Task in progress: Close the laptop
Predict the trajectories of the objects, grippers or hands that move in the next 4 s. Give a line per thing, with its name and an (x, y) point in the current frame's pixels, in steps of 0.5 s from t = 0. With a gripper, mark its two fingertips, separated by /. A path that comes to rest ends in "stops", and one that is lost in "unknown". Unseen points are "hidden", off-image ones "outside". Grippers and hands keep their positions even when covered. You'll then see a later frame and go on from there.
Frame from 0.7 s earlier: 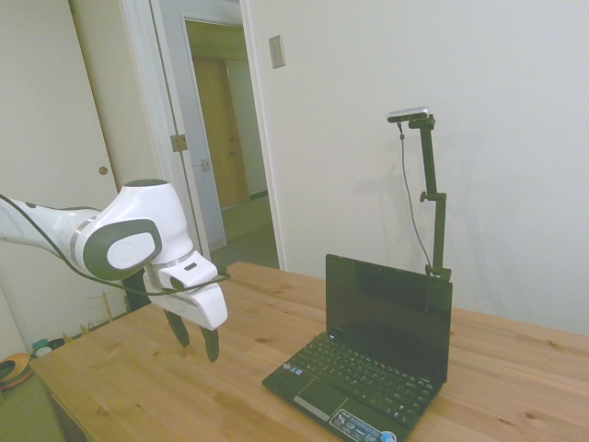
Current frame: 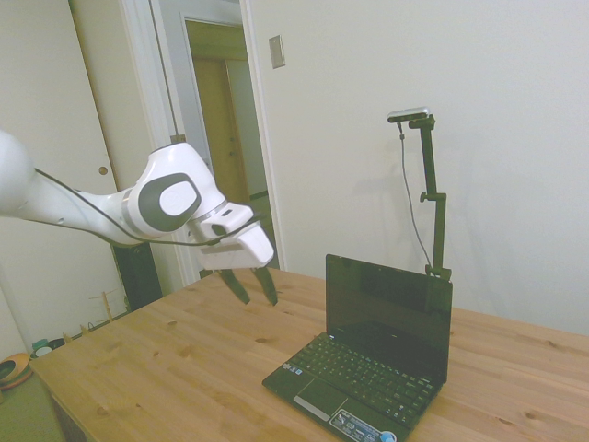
black laptop: (370, 349) (370, 349) (370, 349) (370, 349) (369, 349) (369, 349) (368, 349) (360, 360) (355, 378)
gripper: (270, 303)/(245, 301) (328, 242)/(303, 246) (366, 226)/(339, 227) (390, 251)/(361, 245) (388, 261)/(359, 254) (384, 266)/(365, 261) (378, 274)/(368, 271) (340, 284)/(340, 284) (303, 326)/(303, 326)

